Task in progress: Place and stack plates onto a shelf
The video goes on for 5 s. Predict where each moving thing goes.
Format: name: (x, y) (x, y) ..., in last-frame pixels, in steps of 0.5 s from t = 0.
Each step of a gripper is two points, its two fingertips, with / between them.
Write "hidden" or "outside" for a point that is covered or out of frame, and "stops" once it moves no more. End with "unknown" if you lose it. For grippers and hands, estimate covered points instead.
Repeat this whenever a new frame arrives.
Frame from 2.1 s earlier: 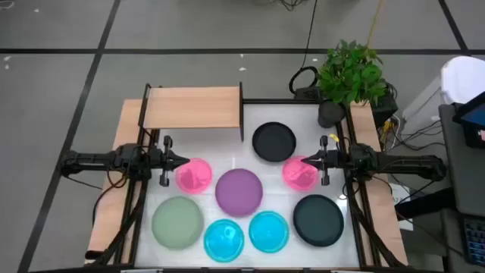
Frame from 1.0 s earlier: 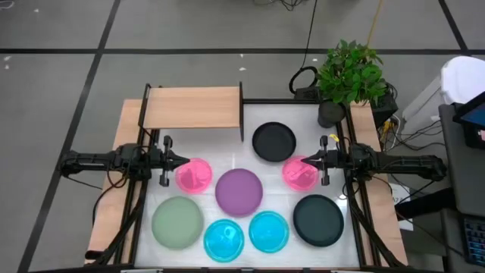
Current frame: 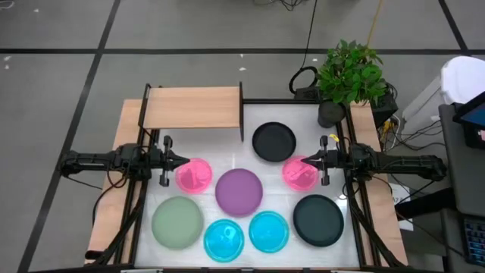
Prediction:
robot's left gripper: (190, 162)/(190, 162) (190, 162)/(190, 162) (190, 162)/(190, 162) (190, 162)/(190, 162) (190, 162)/(190, 162) (190, 162)/(190, 162) (190, 162)/(190, 162) (190, 162)/(190, 162) (190, 163)/(190, 163) (188, 156)/(188, 156) (196, 154)/(196, 154)
robot's right gripper: (301, 162)/(301, 162) (301, 162)/(301, 162) (301, 162)/(301, 162) (301, 162)/(301, 162) (302, 157)/(302, 157) (304, 150)/(304, 150) (303, 141)/(303, 141) (302, 136)/(302, 136) (294, 144)/(294, 144) (290, 144)/(290, 144) (282, 155)/(282, 155)

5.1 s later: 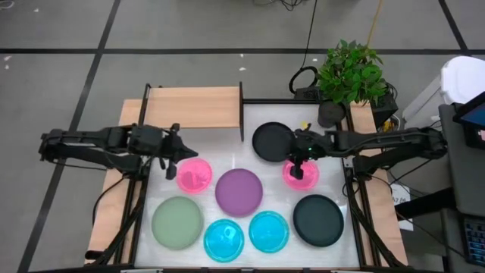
small black plate: (274, 142) (274, 142) (274, 142) (274, 142) (273, 141) (272, 141) (270, 145) (267, 152) (263, 161) (258, 166) (255, 172)
robot's left gripper: (198, 155)/(198, 155) (205, 159)/(205, 159) (208, 159)/(208, 159) (211, 160)/(211, 160) (211, 160)/(211, 160) (212, 160)/(211, 160) (213, 158)/(213, 159) (217, 159)/(217, 160) (231, 167)/(228, 174) (238, 172)/(234, 183) (238, 178)/(234, 184)
robot's right gripper: (280, 157)/(280, 157) (275, 164)/(275, 162) (274, 164)/(274, 159) (274, 165)/(273, 160) (272, 162)/(272, 161) (272, 159)/(272, 159) (274, 163)/(274, 163) (274, 173)/(274, 173) (273, 180)/(273, 180) (271, 185)/(271, 185) (271, 189)/(270, 189)

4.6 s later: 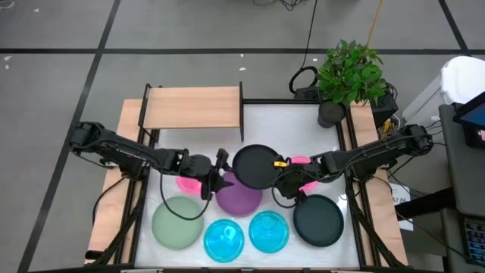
small black plate: (257, 167) (255, 173) (255, 174) (254, 171) (254, 168) (251, 162) (238, 139) (205, 112) (182, 100) (168, 96) (166, 101)
robot's left gripper: (238, 173)/(233, 184) (238, 179)/(235, 184) (237, 185)/(235, 187) (237, 186)/(236, 187) (237, 185)/(236, 186) (236, 179)/(235, 180) (228, 159)/(227, 160) (203, 131)/(203, 132) (184, 118)/(184, 120) (176, 112)/(176, 114) (178, 118)/(179, 119)
robot's right gripper: (271, 185)/(271, 185) (271, 190)/(271, 190) (271, 191)/(271, 190) (267, 188)/(265, 184) (261, 192)/(257, 180) (278, 182)/(276, 168) (287, 170)/(287, 158) stops

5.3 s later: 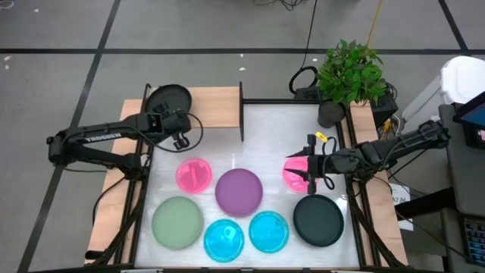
robot's left gripper: (179, 121)/(180, 122) (180, 123)/(181, 124) (179, 122)/(182, 126) (177, 116)/(182, 124) (185, 131)/(189, 140) (191, 156)/(191, 167) (199, 169)/(198, 180) (204, 172)/(204, 183) stops
robot's right gripper: (285, 168)/(285, 157) (285, 168)/(285, 157) (285, 168)/(285, 157) (285, 168)/(285, 158) (285, 168)/(285, 158) (284, 170)/(285, 160) (287, 178)/(287, 168) (290, 187)/(290, 179) (305, 193)/(305, 184) (315, 188)/(315, 179) (315, 185)/(315, 179)

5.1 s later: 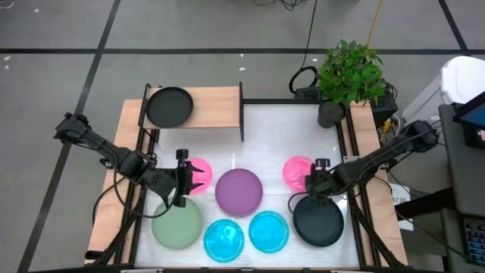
pink plastic plate: (300, 173) (304, 173) (303, 172) (303, 172) (303, 171) (303, 170) (302, 169) (300, 167) (290, 159) (276, 143) (262, 124)
robot's right gripper: (315, 185)/(315, 179) (315, 187)/(315, 181) (315, 187)/(314, 181) (314, 187)/(314, 181) (315, 188)/(314, 182) (315, 185)/(315, 183) (314, 183)/(314, 183) (304, 181)/(304, 181) (297, 175)/(297, 175) (281, 158)/(281, 158) (268, 140)/(268, 140)

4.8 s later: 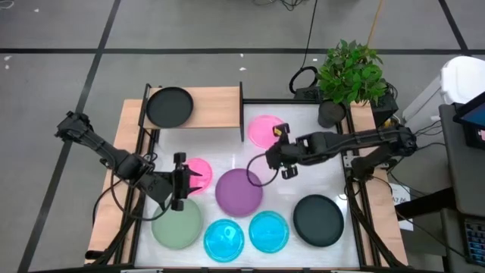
pink plastic plate: (266, 132) (252, 116) (233, 104) (219, 107) (216, 109) (215, 112) (217, 110) stops
robot's left gripper: (202, 176)/(201, 187) (202, 173)/(202, 184) (203, 172)/(203, 183) (203, 171)/(203, 183) (203, 171)/(203, 183) (203, 171)/(203, 183) (203, 171)/(203, 183) (203, 171)/(203, 183) (203, 171)/(203, 183) (205, 162)/(206, 173) (209, 141)/(210, 149)
robot's right gripper: (272, 148)/(272, 148) (260, 130)/(260, 130) (244, 122)/(244, 122) (228, 125)/(228, 125) (225, 123)/(225, 123) (225, 127)/(225, 127) (227, 125)/(227, 125) (228, 123)/(228, 121) (227, 125)/(227, 121) (241, 130)/(241, 125) (260, 154)/(260, 149)

